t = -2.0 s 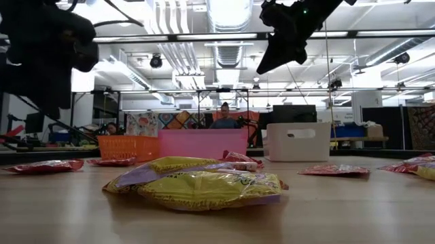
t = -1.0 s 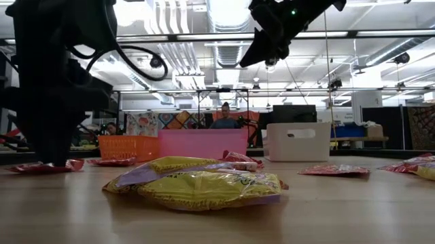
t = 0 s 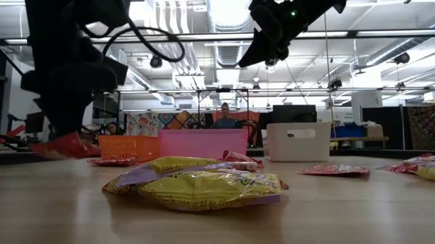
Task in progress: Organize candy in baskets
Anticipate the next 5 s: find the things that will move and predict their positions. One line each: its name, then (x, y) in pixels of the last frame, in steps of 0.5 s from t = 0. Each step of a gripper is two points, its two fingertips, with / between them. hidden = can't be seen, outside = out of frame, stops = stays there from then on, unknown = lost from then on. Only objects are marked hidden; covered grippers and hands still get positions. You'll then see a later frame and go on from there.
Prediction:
red candy packet: (66, 147) (90, 142) (114, 136) (138, 131) hidden hidden hidden hidden hidden hidden hidden
pink wrapped candy stick: (239, 167) (239, 167) (239, 167) (239, 167) (239, 167) (239, 167) (239, 167) (239, 167) (239, 167) (239, 167) (261, 167)
robot's left gripper: (71, 143)/(71, 143) (103, 95)/(103, 95) (135, 89)/(135, 89) (139, 129)/(139, 129) (139, 133)/(140, 134) (157, 107)/(160, 106) (177, 62)/(175, 59) (171, 69)/(167, 66) (177, 63)/(175, 60) (176, 63)/(174, 60) (167, 77)/(164, 74)
robot's right gripper: (240, 66)/(240, 66) (242, 71)/(243, 71) (245, 72)/(245, 72) (245, 72)/(246, 72) (245, 72)/(246, 72) (244, 69)/(245, 69) (246, 102)/(246, 102) (250, 145)/(250, 145) (244, 153)/(245, 153) (249, 181)/(249, 179) (246, 159)/(246, 159)

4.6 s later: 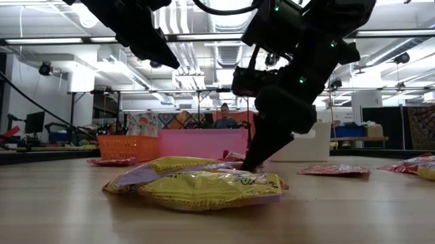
pink wrapped candy stick: (239, 167) (267, 167) (295, 167) (308, 169) (308, 169) (302, 169) (288, 168) (276, 139) hidden hidden hidden
robot's left gripper: (175, 65)/(172, 61) (165, 79)/(162, 76) (164, 77)/(161, 73) (164, 75)/(161, 70) (163, 76)/(160, 71) (159, 80)/(156, 77) (157, 85)/(155, 82) stops
robot's right gripper: (248, 179)/(249, 178) (248, 148)/(248, 148) (257, 108)/(257, 108) (278, 125)/(279, 126) (299, 145)/(302, 147) (294, 169)/(297, 169) (282, 180)/(283, 180) (261, 142)/(261, 142) (269, 95)/(269, 95) (277, 121)/(277, 121) (278, 123)/(279, 123)

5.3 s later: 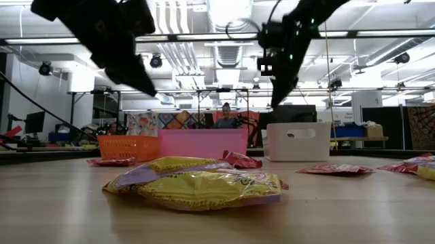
red candy packet: (112, 162) (112, 162) (112, 162) (112, 162) (110, 161) (114, 146) (125, 114) hidden hidden hidden hidden
robot's left gripper: (151, 93)/(150, 90) (104, 136)/(101, 136) (111, 147)/(102, 154) (115, 158)/(110, 166) (107, 167)/(106, 170) (112, 138)/(112, 138) (126, 103)/(126, 103) (130, 127)/(129, 128) (134, 117)/(133, 118) (168, 69)/(168, 65) (181, 65)/(179, 62)
robot's right gripper: (272, 106)/(273, 106) (261, 74)/(261, 77) (258, 69)/(257, 72) (258, 69)/(257, 72) (258, 69)/(257, 72) (259, 69)/(258, 72) (259, 67)/(258, 71) (260, 67)/(258, 71) (272, 70)/(271, 75) (326, 78)/(321, 84) (263, 75)/(261, 81)

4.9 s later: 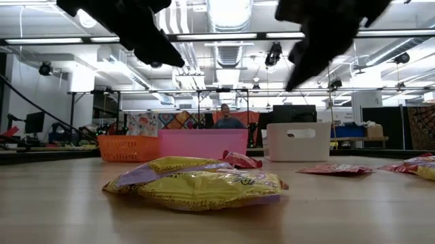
pink wrapped candy stick: hidden hidden hidden hidden (223, 141) (273, 92) (291, 119) hidden hidden hidden hidden
robot's left gripper: (180, 64)/(178, 60) (179, 59)/(178, 56) (164, 42)/(163, 37) (166, 49)/(164, 44) (165, 51)/(164, 46) (169, 46)/(168, 41) (170, 48)/(170, 45) (168, 54)/(169, 50) (158, 73)/(158, 69) (161, 69)/(160, 66) (167, 62)/(166, 59)
robot's right gripper: (287, 85)/(283, 90) (215, 89)/(217, 92) (200, 160)/(205, 155) (209, 192)/(210, 191) (218, 132)/(218, 132) (282, 86)/(282, 86) (289, 121)/(290, 121) (279, 113)/(281, 113) (281, 78)/(285, 88) outside outside

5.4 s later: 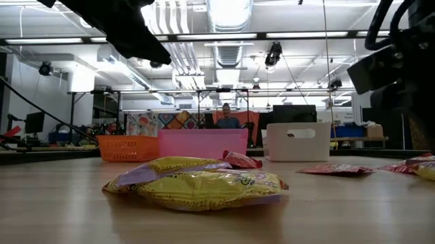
yellow candy packet: (428, 171) (423, 170) (369, 110) (245, 75) (216, 112) (223, 127) hidden hidden hidden hidden hidden
robot's left gripper: (168, 61)/(167, 58) (168, 61)/(167, 59) (167, 58)/(166, 56) (162, 59)/(161, 56) (145, 60)/(144, 56) (145, 68)/(144, 65) (130, 83)/(129, 80) (44, 124)/(47, 121) outside outside (38, 138)/(23, 141)
robot's right gripper: outside outside (355, 107)/(354, 107) (229, 66)/(229, 67) (214, 109)/(214, 109) (217, 124)/(217, 124) (215, 116)/(218, 115) (206, 92)/(208, 93) (201, 88)/(203, 89) (199, 86)/(201, 88) (197, 84)/(199, 86)

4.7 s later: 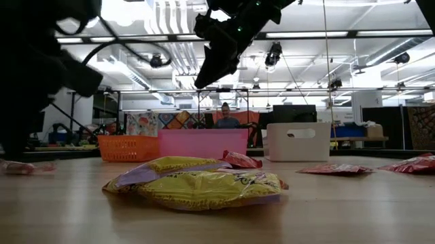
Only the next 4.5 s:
pink wrapped candy stick: (20, 167) (19, 168) (17, 170) (74, 121) (152, 37) (166, 20) (177, 17) (206, 43) (253, 89) hidden
robot's left gripper: (10, 155)/(9, 156) (34, 148)/(19, 153) (14, 172)/outside (72, 139)/(71, 139) (156, 26)/(156, 26) (168, 19)/(168, 19) (182, 10)/(182, 10) (180, 12)/(181, 7) (167, 41)/(169, 37) (166, 43)/(169, 39)
robot's right gripper: (197, 85)/(199, 87) (196, 83)/(198, 85) (196, 83)/(198, 85) (213, 67)/(212, 71) (173, 1)/(175, 6) outside outside outside (242, 92)/(243, 92) (281, 124)/(286, 122)

